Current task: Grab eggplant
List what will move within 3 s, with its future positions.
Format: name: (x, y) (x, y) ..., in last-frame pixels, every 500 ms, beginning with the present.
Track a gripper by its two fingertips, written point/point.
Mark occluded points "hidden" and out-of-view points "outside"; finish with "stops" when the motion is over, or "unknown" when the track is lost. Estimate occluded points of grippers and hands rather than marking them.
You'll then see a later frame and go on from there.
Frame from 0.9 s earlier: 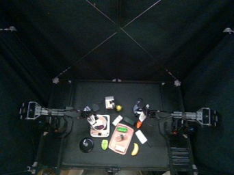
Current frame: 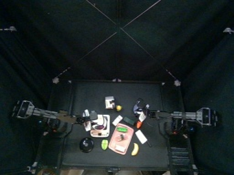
left gripper: (87, 131)/(87, 119) (90, 131)/(90, 120) (92, 132)/(93, 121) (94, 132)/(94, 122) (95, 132)/(96, 123) (96, 130)/(97, 124) (96, 128)/(97, 123)

